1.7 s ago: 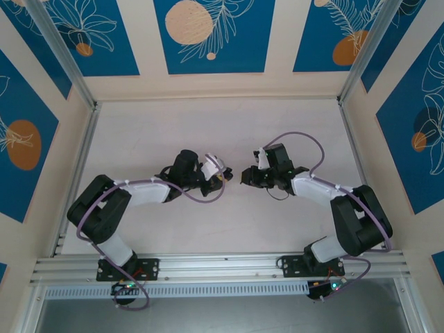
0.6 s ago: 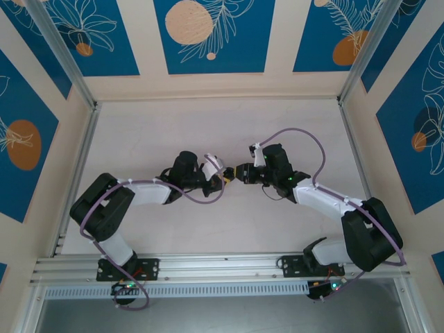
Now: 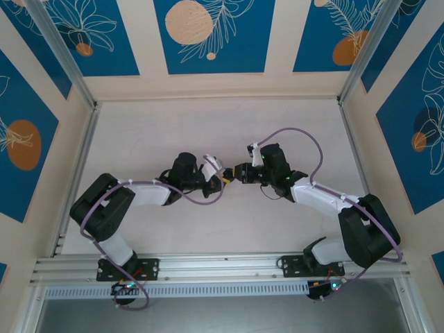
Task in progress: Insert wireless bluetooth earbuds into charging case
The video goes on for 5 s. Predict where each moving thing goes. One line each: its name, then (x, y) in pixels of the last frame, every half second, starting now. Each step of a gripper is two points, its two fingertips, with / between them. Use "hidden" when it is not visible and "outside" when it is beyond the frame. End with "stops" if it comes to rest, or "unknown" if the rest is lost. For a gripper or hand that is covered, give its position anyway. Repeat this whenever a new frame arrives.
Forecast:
robot's right gripper: (238, 168)/(240, 168) (236, 167)/(239, 167) (234, 168)/(240, 168) (240, 160)/(247, 161) (247, 161)/(251, 162) (241, 170)/(246, 173) (238, 174)/(242, 176) (237, 175)/(241, 177) (237, 174)/(241, 175) (248, 169)/(254, 169) (259, 158)/(267, 157)

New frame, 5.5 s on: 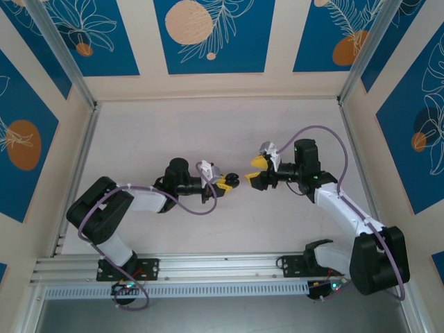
black round charging case: (232, 180) (232, 181) (232, 182) (233, 184) (233, 185) (234, 185) (234, 184) (237, 182) (241, 181) (250, 182) (256, 179)
robot's left gripper: (231, 183)/(232, 186) (232, 184)/(232, 187) (232, 184)/(232, 188) (232, 185)/(232, 188) (233, 185)/(233, 188) (233, 185)/(233, 188) (230, 177)/(232, 191) (215, 169)/(225, 184) (200, 170)/(214, 183) stops
robot's right gripper: (247, 174)/(254, 162) (241, 192)/(244, 177) (235, 192)/(236, 178) (244, 189)/(246, 175) (242, 189)/(243, 178) (238, 185)/(238, 181) (240, 183)/(240, 180) (244, 181)/(246, 178) (245, 181)/(248, 181) (256, 181)/(259, 181) (261, 180)/(264, 180)

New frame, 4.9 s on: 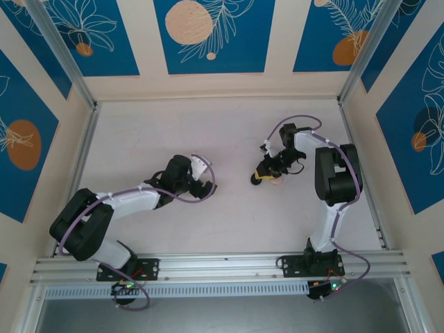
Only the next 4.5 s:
robot's left gripper: (199, 170)/(215, 183) (199, 170)/(215, 183) (199, 170)/(215, 183) (197, 170)/(213, 184) (188, 158)/(208, 172) (144, 148)/(169, 153) (130, 163)/(155, 163) (132, 162)/(157, 164) (125, 156)/(150, 155) (127, 158)/(151, 157)
robot's right gripper: (261, 179)/(264, 180) (261, 180)/(265, 180) (262, 179)/(268, 180) (262, 176)/(269, 177) (265, 151)/(273, 150) (274, 150)/(295, 149) (283, 155)/(305, 155) stops

